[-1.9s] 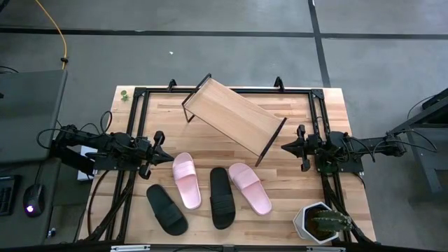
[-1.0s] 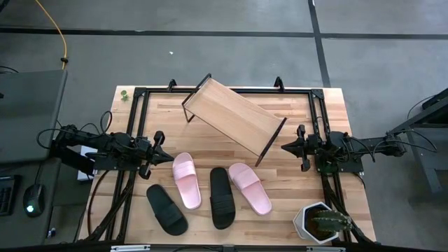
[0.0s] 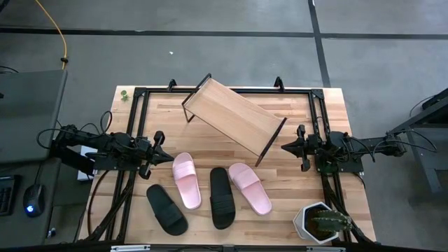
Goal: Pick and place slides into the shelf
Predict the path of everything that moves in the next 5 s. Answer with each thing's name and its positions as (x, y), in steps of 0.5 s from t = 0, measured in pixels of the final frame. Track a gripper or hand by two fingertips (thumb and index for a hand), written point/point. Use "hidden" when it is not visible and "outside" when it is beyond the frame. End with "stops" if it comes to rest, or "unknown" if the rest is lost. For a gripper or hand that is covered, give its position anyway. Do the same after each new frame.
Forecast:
robot's left gripper: (174, 160)/(174, 160) (174, 159)/(174, 159) (174, 159)/(174, 159) (175, 156)/(175, 156) (174, 157)/(174, 157) (173, 151)/(173, 151) (164, 143)/(164, 143) (169, 141)/(169, 141) (185, 154)/(185, 154) (189, 156)/(189, 156) (190, 156)/(190, 156)
robot's right gripper: (281, 147)/(281, 147) (281, 147)/(281, 147) (281, 147)/(281, 147) (282, 146)/(282, 145) (282, 150)/(282, 150) (282, 147)/(282, 147) (295, 139)/(295, 139) (296, 138)/(296, 138) (263, 153)/(263, 153) (255, 173)/(255, 173) (255, 180)/(255, 180)

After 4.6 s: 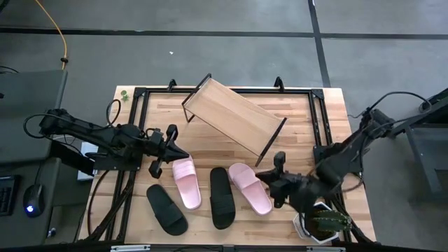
pink slide sandal: (250, 188) (250, 188) (250, 188) (249, 188) (248, 188) (246, 188) (246, 187) (247, 187) (247, 184) (244, 174) (242, 164)
robot's right gripper: (255, 175)/(255, 175) (255, 181)/(255, 181) (254, 187)/(254, 185) (253, 189)/(252, 183) (254, 183)/(254, 177) (248, 181)/(248, 175) (248, 179)/(248, 175) (248, 177)/(248, 177) (249, 171)/(249, 171) (246, 162)/(246, 162) (245, 150)/(245, 150)

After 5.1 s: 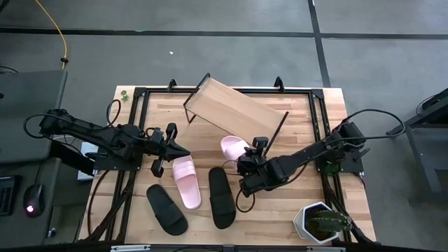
pink slide sandal: (242, 162) (239, 147) (234, 132) (235, 111) (243, 108) (252, 109) (253, 108) (245, 112) (230, 128) (222, 146) (221, 150)
robot's left gripper: (190, 154)/(190, 154) (190, 154)/(190, 154) (190, 154)/(190, 154) (190, 154)/(190, 154) (190, 154)/(190, 154) (190, 153)/(190, 153) (191, 152)/(191, 152) (191, 150)/(191, 150) (192, 144)/(192, 150) (191, 129)/(193, 142) (193, 130)/(195, 140)
robot's right gripper: (244, 148)/(244, 148) (243, 136)/(243, 136) (237, 121)/(237, 121) (240, 100)/(240, 100) (250, 96)/(250, 96) (267, 103)/(267, 103) (260, 98)/(260, 98) (251, 101)/(251, 101) (234, 115)/(234, 115) (225, 130)/(225, 130) (222, 135)/(222, 135)

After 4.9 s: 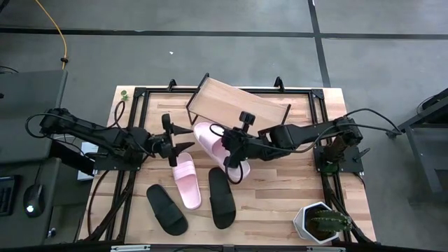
pink slide sandal: (221, 150) (220, 151) (219, 136) (215, 125) (217, 128) (214, 127) (214, 127) (215, 128) (214, 127) (214, 124) (210, 121)
robot's left gripper: (194, 132)/(195, 142) (193, 128)/(195, 138) (192, 130)/(194, 140) (208, 136)/(209, 145) (216, 133)/(216, 142) (217, 135)/(217, 145) (217, 133)/(218, 142) (215, 129)/(216, 138) (213, 130)/(213, 135) (211, 128)/(211, 131) (209, 127)/(210, 129)
robot's right gripper: (222, 134)/(222, 134) (221, 137)/(221, 137) (223, 117)/(223, 117) (218, 110)/(218, 110) (220, 112)/(220, 112) (216, 112)/(216, 112) (216, 112)/(216, 112) (218, 113)/(218, 113) (217, 113)/(217, 113) (217, 113)/(217, 113) (216, 119)/(218, 113)

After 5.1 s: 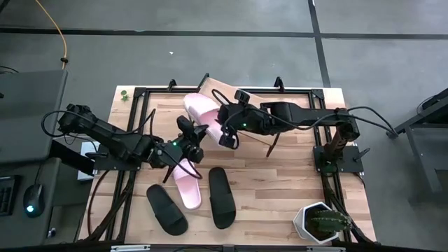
pink slide sandal: (209, 120) (210, 117) (210, 110) (209, 101) (204, 93) (207, 92) (209, 91) (212, 89) stops
human hand: outside outside outside outside (186, 250)/(180, 243) (170, 245)/(166, 237) (154, 241)/(153, 230) (159, 231)/(159, 220) (165, 222)/(165, 210) (162, 223)/(162, 212) (160, 223)/(159, 214)
robot's left gripper: (208, 125)/(208, 127) (209, 123)/(209, 125) (203, 111)/(203, 113) (201, 99)/(201, 102) (197, 94)/(196, 96) (200, 91)/(200, 94) (203, 90)/(202, 93) (204, 85)/(204, 87) (209, 86)/(209, 88) (209, 90)/(208, 92) (205, 84)/(204, 89)
robot's right gripper: (215, 120)/(218, 113) (220, 127)/(222, 119) (219, 128)/(221, 120) (217, 128)/(218, 119) (212, 122)/(213, 113) (212, 105)/(212, 97) (216, 89)/(216, 82) (215, 89)/(216, 82) (216, 92)/(216, 85) stops

